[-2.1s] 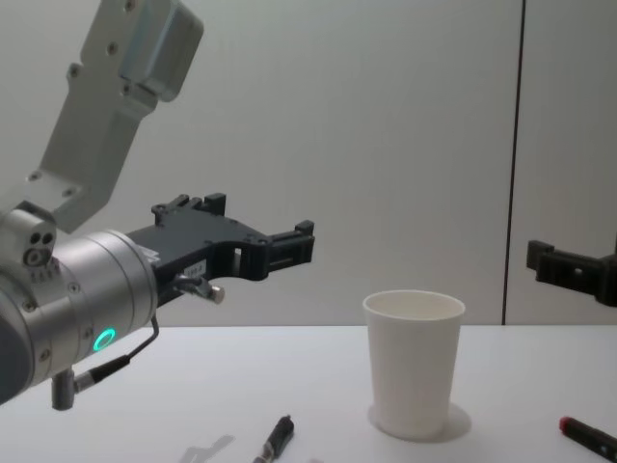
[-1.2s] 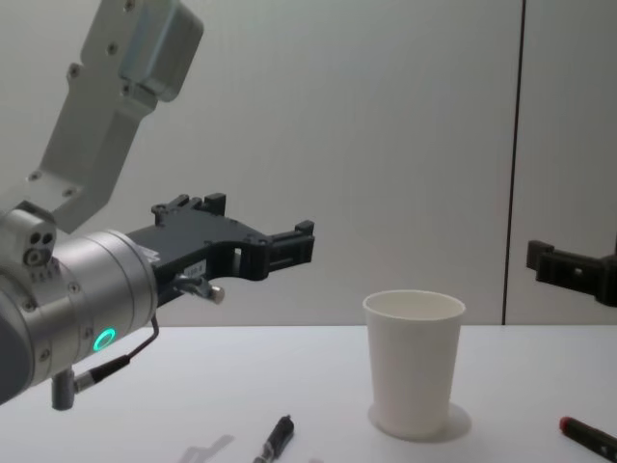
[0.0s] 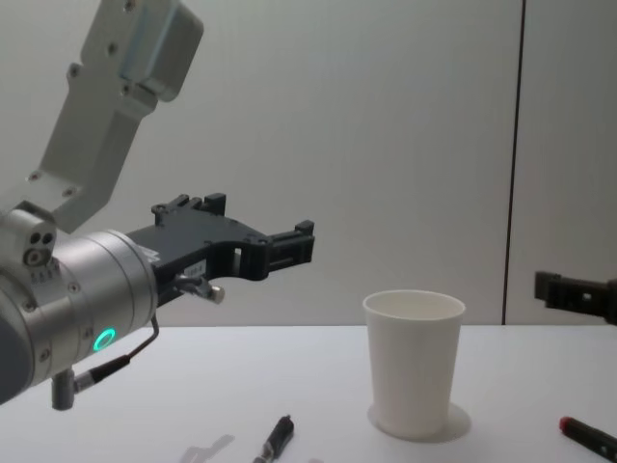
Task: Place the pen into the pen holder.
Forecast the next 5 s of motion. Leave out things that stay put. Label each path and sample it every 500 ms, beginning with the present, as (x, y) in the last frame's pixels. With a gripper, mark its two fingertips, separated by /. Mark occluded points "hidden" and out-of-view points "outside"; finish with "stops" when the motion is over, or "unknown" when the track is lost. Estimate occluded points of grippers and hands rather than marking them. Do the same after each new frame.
black marker with red ends: (596, 442) (596, 442) (596, 442) (596, 442) (596, 442) (596, 442) (596, 442) (597, 441) (601, 439) (600, 431) (598, 381)
right gripper: (544, 285)/(615, 276) (569, 313)/(615, 305) (566, 336)/(615, 329) (559, 367)/(615, 354) (564, 387)/(615, 373) (568, 407)/(615, 393) (572, 425)/(615, 410) (586, 439)/(615, 424) (606, 446)/(615, 432) (605, 437)/(615, 422) (596, 383)/(613, 370)

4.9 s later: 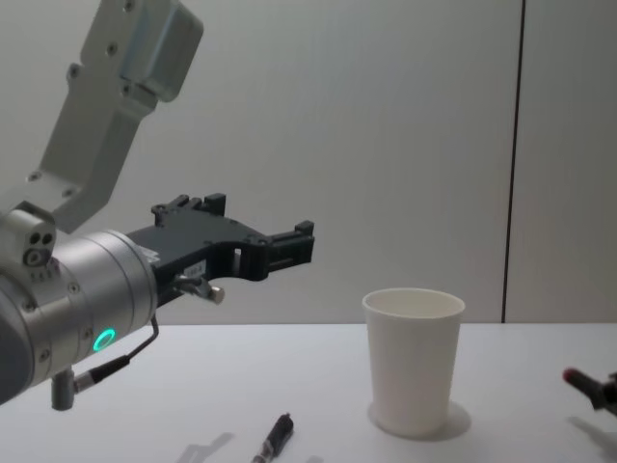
black marker with red ends: (599, 395) (596, 326) (589, 267) (561, 217) (504, 171) (464, 178) (432, 188) (415, 198) (410, 202) (405, 217) (405, 297)
right gripper: (599, 397)/(615, 384) (587, 326)/(605, 314) (568, 256)/(587, 245) (529, 191)/(549, 179) (469, 140)/(490, 126) (431, 149)/(451, 136) (402, 160)/(421, 147) (387, 169)/(406, 157) (383, 174)/(402, 161) (379, 188)/(396, 177) (367, 204)/(396, 189)

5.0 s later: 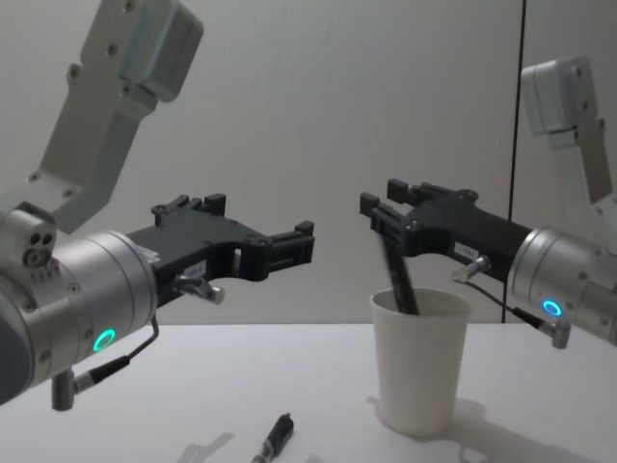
black marker with red ends: (405, 297) (411, 315) (415, 330) stops
left gripper: (217, 203)/(306, 231) (217, 203)/(306, 231) (217, 203)/(306, 231) (217, 203)/(306, 231) (217, 203)/(306, 231) (217, 203)/(306, 231) (217, 204)/(305, 232) (216, 212)/(304, 240) (215, 220)/(302, 249) (211, 247)/(296, 275) (198, 302)/(282, 327)
right gripper: (367, 204)/(396, 189) (360, 205)/(406, 182) (359, 200)/(421, 170) (384, 171)/(454, 140) (431, 162)/(512, 130) (479, 176)/(574, 144) (513, 195)/(613, 166) (525, 201)/(615, 174) (537, 208)/(615, 181) (544, 211)/(615, 185) (544, 211)/(615, 185)

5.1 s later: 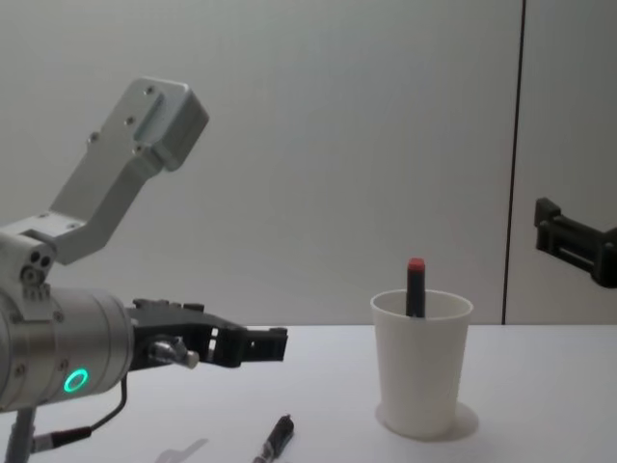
left gripper: (196, 313)/(280, 338) (190, 331)/(274, 355) (188, 331)/(272, 355) (192, 341)/(277, 367) (201, 359)/(286, 386) (206, 380)/(294, 410) (204, 405)/(294, 432) (202, 429)/(293, 454) (205, 444)/(287, 461) (212, 453)/(279, 461) (221, 460)/(270, 461)

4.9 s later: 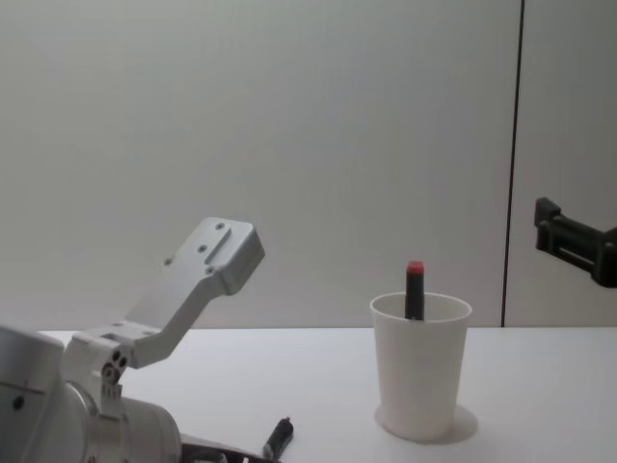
black and clear pen: (271, 448) (263, 449) (255, 436) (252, 396) (247, 323) (249, 242) (251, 161) (290, 123) (329, 85) (355, 74) (370, 82)
left gripper: (218, 460)/(272, 461) (233, 460)/(262, 461) (240, 436)/(259, 443) (240, 389)/(259, 396) (232, 317)/(252, 325) (231, 242)/(251, 249) (229, 167)/(250, 173) (267, 127)/(288, 135) (304, 87)/(327, 98) (326, 76)/(349, 89) (337, 85)/(362, 100)

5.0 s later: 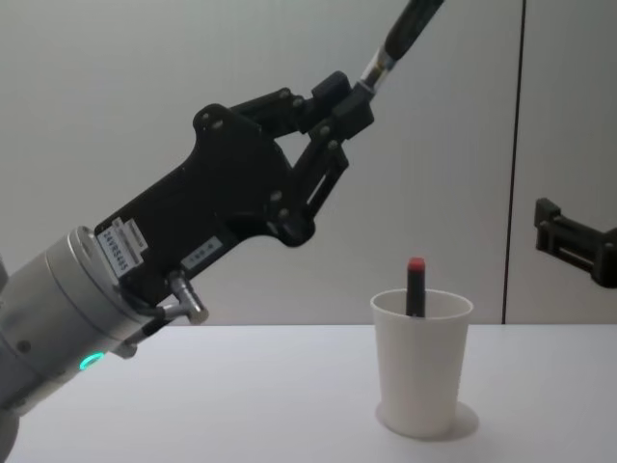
right gripper: (544, 211)/(615, 185) (536, 207)/(615, 181) (514, 188)/(607, 164) (488, 156)/(580, 134) (461, 123)/(542, 111) (455, 68)/(523, 70) (439, 48)/(497, 55) (424, 29)/(471, 39) (408, 10)/(445, 23) (397, 17)/(432, 32) (386, 24)/(418, 41)

